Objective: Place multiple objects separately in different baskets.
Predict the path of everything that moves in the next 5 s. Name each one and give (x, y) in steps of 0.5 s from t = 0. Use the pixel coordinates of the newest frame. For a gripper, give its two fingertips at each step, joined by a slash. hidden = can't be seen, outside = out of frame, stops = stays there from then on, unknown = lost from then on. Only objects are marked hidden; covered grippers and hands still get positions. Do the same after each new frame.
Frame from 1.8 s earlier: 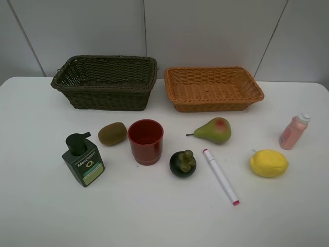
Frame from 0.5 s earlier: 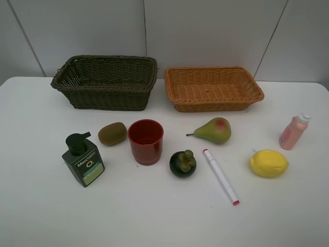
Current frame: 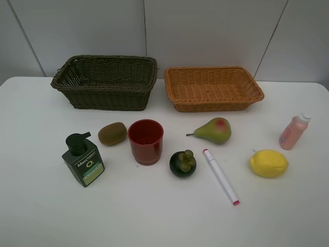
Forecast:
yellow lemon: (268, 163) (268, 163) (268, 163) (268, 163) (268, 163) (268, 163) (268, 163) (269, 163) (269, 165) (268, 162) (257, 105)
black robot gripper: outside (297, 140)/(304, 124) (288, 152)/(295, 131) (278, 164)/(286, 138) (269, 176)/(277, 145) (272, 179)/(275, 147) (267, 184)/(270, 149) (268, 182)/(271, 150) (268, 180)/(271, 153) (267, 177)/(270, 150) (252, 122)/(260, 98)

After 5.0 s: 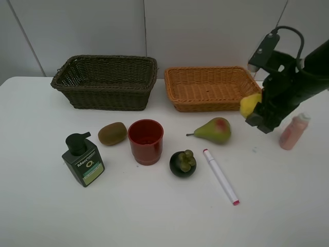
yellow lemon: (257, 105) (250, 94) (244, 83) (242, 80) (242, 87) (241, 87) (229, 81) (230, 82) stops
black robot gripper: (252, 122)/(260, 98) (245, 103)/(257, 89) (237, 84)/(254, 80) (234, 78)/(254, 79) (235, 85)/(254, 85) (234, 86)/(254, 86) (229, 84)/(268, 83) (230, 83)/(269, 83) (233, 76)/(276, 75) (243, 61)/(286, 61) (257, 79)/(296, 80)

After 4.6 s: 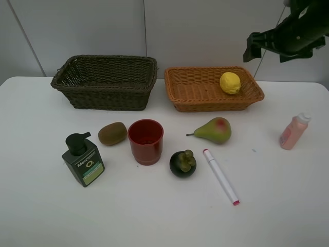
pink bottle with white cap: (294, 132) (294, 132) (294, 132) (294, 132) (294, 132) (294, 132) (294, 132) (293, 132) (293, 132) (293, 131) (307, 99)
black robot gripper: (246, 61)/(283, 62) (260, 83)/(299, 85) (274, 105)/(315, 108) (276, 123)/(317, 127) (274, 128)/(314, 133) (274, 129)/(313, 133) (272, 131)/(311, 136) (281, 133)/(301, 135) (283, 133)/(299, 134) (284, 132)/(300, 133) (297, 99)/(316, 101)

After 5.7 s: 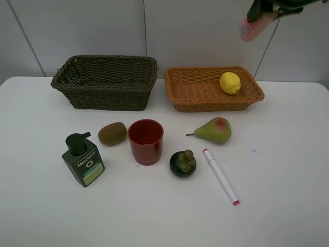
pink bottle with white cap: (259, 24) (184, 26) (141, 43) (137, 66) (140, 79) (140, 81) (140, 84) (142, 85) stops
black robot gripper: (249, 21)/(271, 20) (174, 23)/(193, 26) (131, 44)/(147, 50) (126, 68)/(142, 72) (127, 79)/(144, 83) (127, 81)/(145, 84) (125, 83)/(148, 85) (123, 84)/(155, 83) (123, 84)/(157, 82) (126, 68)/(164, 64) (138, 63)/(176, 54)

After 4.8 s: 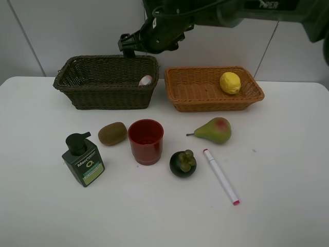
black robot gripper: (129, 57)/(169, 50) (152, 72)/(188, 60) (170, 87)/(199, 69) (196, 113)/(214, 96) (216, 137)/(226, 116) (220, 143)/(226, 118) (220, 144)/(225, 117) (218, 146)/(224, 118) (218, 145)/(224, 120) (218, 144)/(224, 121) (221, 140)/(226, 117)

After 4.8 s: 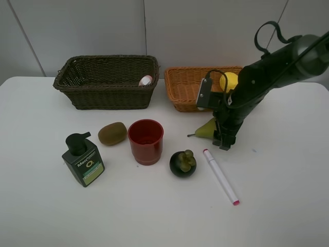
green pear with red blush: (215, 130) (221, 116) (228, 82) (213, 35) (215, 51) (218, 69) (220, 81) (221, 81) (215, 85) (211, 88) (214, 88)
black robot gripper: (218, 144)/(224, 121) (225, 132)/(231, 107) (232, 100)/(240, 72) (207, 53)/(228, 32) (208, 63)/(229, 50) (210, 76)/(230, 70) (211, 84)/(231, 83) (212, 85)/(232, 84) (209, 84)/(240, 85) (208, 80)/(249, 82) (213, 75)/(252, 73)

